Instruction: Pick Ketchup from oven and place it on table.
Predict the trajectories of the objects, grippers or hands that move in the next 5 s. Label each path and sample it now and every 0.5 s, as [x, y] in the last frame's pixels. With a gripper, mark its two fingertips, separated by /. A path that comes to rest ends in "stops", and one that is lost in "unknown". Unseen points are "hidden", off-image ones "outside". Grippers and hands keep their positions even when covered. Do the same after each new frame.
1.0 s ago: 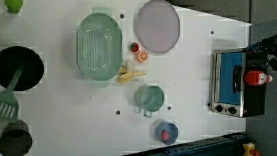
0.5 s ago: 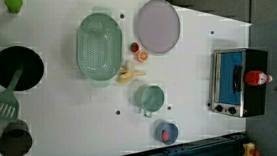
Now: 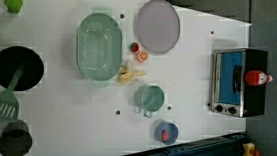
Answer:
red ketchup bottle: [258, 78] [258, 78] [258, 78] [258, 76] [261, 76] [265, 77] [271, 69] [265, 56] [229, 52] [197, 68] [187, 76]
black robot gripper: outside outside [271, 63]/[269, 82] [264, 65]/[264, 83] [262, 67]/[263, 84] [264, 69]/[265, 84] outside outside [218, 57]/[224, 63] [189, 72]/[195, 75] [179, 78]/[185, 82]

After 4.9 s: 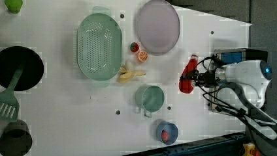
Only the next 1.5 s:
red ketchup bottle: [188, 76] [183, 78] stops
black robot gripper: [180, 78]/[186, 81] [177, 79]/[183, 86] [193, 71]/[204, 83] [254, 50]/[259, 71]

